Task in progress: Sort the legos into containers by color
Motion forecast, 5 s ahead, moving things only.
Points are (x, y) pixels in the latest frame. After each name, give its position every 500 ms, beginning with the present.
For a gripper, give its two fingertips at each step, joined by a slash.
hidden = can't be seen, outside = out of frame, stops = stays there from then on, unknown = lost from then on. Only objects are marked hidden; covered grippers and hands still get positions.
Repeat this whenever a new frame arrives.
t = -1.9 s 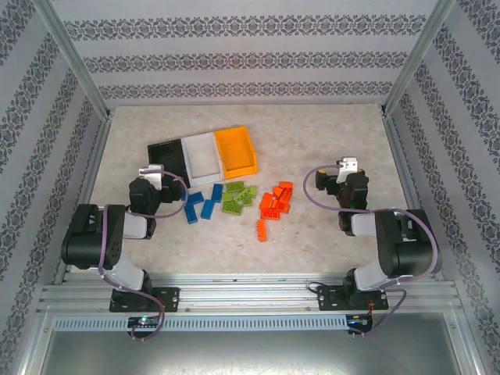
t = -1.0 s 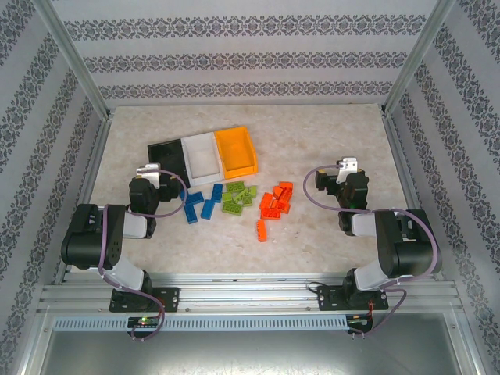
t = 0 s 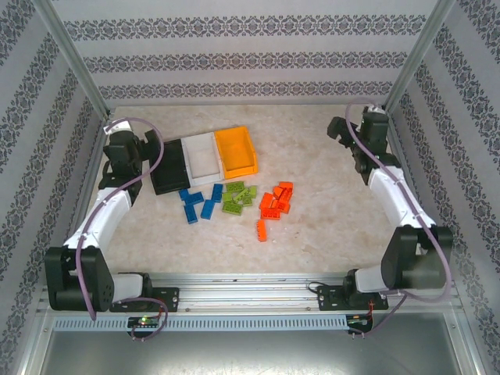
black bin: (169, 166) (169, 166) (169, 166) (182, 162) (200, 159) (206, 159) stops
white bin: (202, 159) (202, 159) (202, 159) (217, 157) (235, 156) (241, 156) stops
orange bin: (236, 152) (236, 152) (236, 152) (251, 153) (270, 154) (276, 155) stops
small orange lego brick: (285, 195) (285, 195) (285, 195) (285, 195) (285, 195) (285, 195) (285, 195) (291, 200) (299, 203) (290, 171) (278, 161)
robot's left gripper: (119, 144)/(148, 134) (129, 169)/(156, 158) (141, 172)/(156, 166) (160, 158)/(170, 156) (192, 155)/(200, 154) (181, 154)/(192, 151) (177, 168)/(189, 164) (176, 169)/(189, 165) (178, 171)/(190, 167) (184, 176)/(196, 170) (185, 175)/(196, 168)
robot's right gripper: (336, 124)/(361, 136) (259, 143)/(283, 148) (258, 154)/(282, 158) (267, 158)/(291, 164) (289, 176)/(311, 182) (279, 189)/(299, 192) (279, 200)/(294, 202) (284, 203)/(293, 204) (294, 206)/(302, 208) (288, 176)/(295, 178) (271, 162)/(278, 163)

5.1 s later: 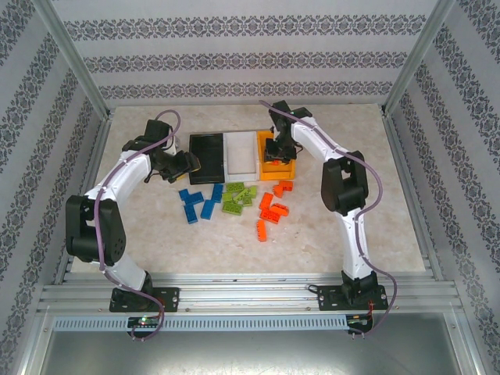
small orange lego brick: (278, 191) (278, 191) (278, 191) (279, 191) (278, 185) (276, 174) (274, 164) stops
robot's right gripper: (269, 162)/(277, 163) (268, 162)/(280, 164) (273, 180)/(288, 182) (272, 192)/(283, 193) (276, 192)/(282, 193) (278, 172)/(283, 173) (270, 156)/(275, 157) (269, 156)/(281, 159) (280, 183)/(299, 187) (275, 190)/(293, 194) (280, 184)/(292, 186)

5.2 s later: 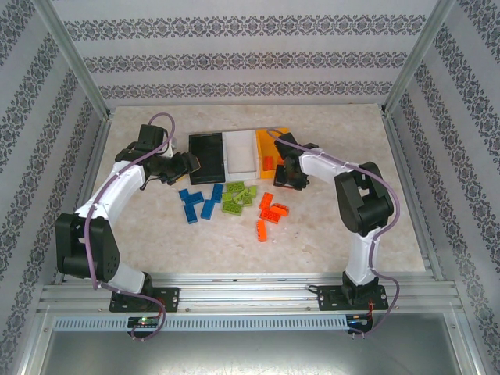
small orange lego brick: (288, 184) (283, 174) (279, 165) (278, 160) (282, 161) hidden hidden hidden (282, 161) stops
long blue lego brick: (191, 213) (191, 213) (191, 213) (191, 213) (189, 214) (185, 212) (182, 206) (190, 166) (201, 155) (207, 156) (212, 160)
robot's left gripper: (185, 175)/(197, 167) (183, 177)/(196, 170) (176, 200)/(189, 193) (180, 219)/(193, 212) (183, 218)/(195, 212) (186, 216)/(191, 213) (182, 207)/(187, 204) (189, 166)/(194, 164) (200, 155)/(206, 153) (203, 157)/(212, 154) (196, 158)/(209, 153)
robot's right gripper: (281, 184)/(292, 186) (276, 155)/(287, 159) (266, 156)/(277, 158) (264, 156)/(280, 160) (271, 158)/(288, 163) (272, 168)/(289, 173) (272, 169)/(288, 174) (276, 177)/(293, 183) (280, 183)/(297, 189) (284, 195)/(302, 201) (278, 204)/(295, 209)

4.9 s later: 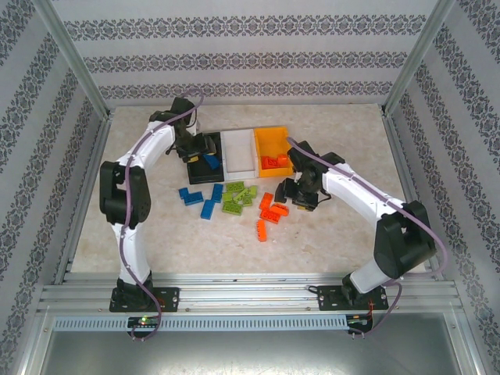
long orange lego brick: (262, 230) (262, 230) (262, 230) (264, 229) (274, 201) (281, 155) (273, 147) (269, 148) stops
long blue lego brick: (207, 209) (207, 209) (207, 209) (207, 209) (207, 209) (207, 209) (207, 209) (206, 209) (204, 205) (205, 186) (205, 167)
robot's left gripper: (198, 158)/(211, 154) (185, 175)/(199, 171) (177, 201)/(192, 197) (176, 207)/(191, 203) (190, 208)/(204, 206) (197, 213)/(212, 213) (200, 213)/(214, 213) (202, 215)/(210, 215) (200, 210)/(207, 211) (203, 169)/(211, 169) (202, 160)/(209, 160)
robot's right gripper: (280, 202)/(298, 207) (266, 215)/(283, 217) (255, 229)/(270, 228) (260, 233)/(268, 232) (268, 212)/(273, 213) (278, 148)/(282, 150) (268, 145)/(279, 150) (275, 145)/(287, 151) (276, 172)/(290, 179) (266, 200)/(282, 206) (272, 206)/(291, 211)

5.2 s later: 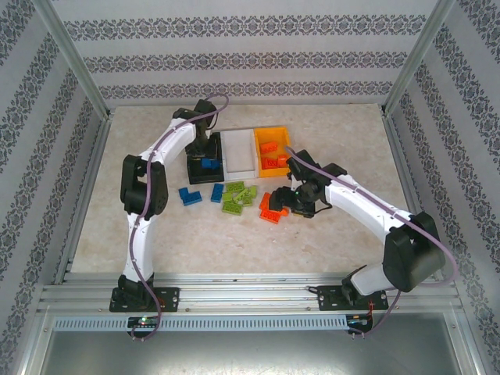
long orange lego brick: (270, 216) (270, 216) (270, 212) (273, 191) (276, 171) (277, 152) (272, 150) (272, 152) hidden hidden hidden
long blue lego brick: (205, 159) (203, 162) (201, 165) (201, 165) (201, 165) (201, 165) (201, 165) (201, 165) (201, 165) (202, 166) (202, 170)
robot's left gripper: (199, 158)/(209, 158) (191, 165)/(206, 165) (178, 179)/(197, 179) (175, 187)/(194, 187) (188, 190)/(206, 189) (183, 203)/(201, 198) (180, 207)/(198, 200) (183, 198)/(202, 191) (183, 196)/(201, 191) (187, 197)/(204, 194) (187, 203)/(203, 200)
robot's right gripper: (273, 209)/(293, 214) (258, 217)/(285, 220) (260, 215)/(283, 220) (261, 214)/(278, 219) (278, 184)/(294, 192) (268, 147)/(282, 155) (265, 144)/(284, 154) (266, 152)/(287, 162) (259, 163)/(281, 173) (257, 170)/(278, 179) (257, 170)/(279, 179)

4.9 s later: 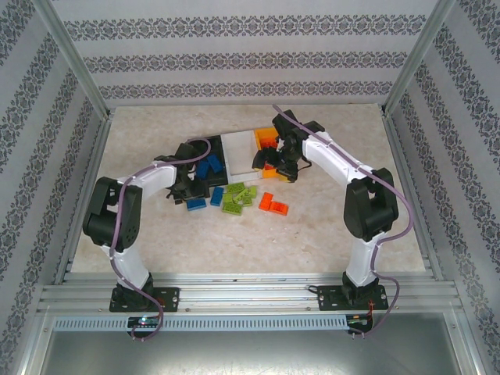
long blue lego brick: (196, 204) (198, 179) (202, 160) (209, 161) stops
small green lego brick: (252, 191) (252, 191) (252, 191) (252, 191) (252, 191) (252, 191) (254, 191) (258, 187) (246, 160) (243, 160) (245, 166)
robot's left gripper: (188, 201)/(204, 198) (182, 197)/(199, 193) (194, 153)/(210, 149) (197, 150)/(215, 144) (187, 164)/(207, 159) (181, 200)/(202, 196) (181, 199)/(202, 196) (182, 198)/(203, 195) (183, 198)/(204, 194) (169, 197)/(190, 195) (173, 194)/(192, 195)
robot's right gripper: (257, 170)/(279, 179) (257, 172)/(279, 181) (259, 176)/(283, 185) (262, 182)/(287, 187) (265, 197)/(288, 199) (248, 195)/(262, 196) (250, 193)/(257, 194) (257, 189)/(262, 190) (244, 157)/(249, 159) (236, 156)/(242, 157) (241, 154)/(251, 158)

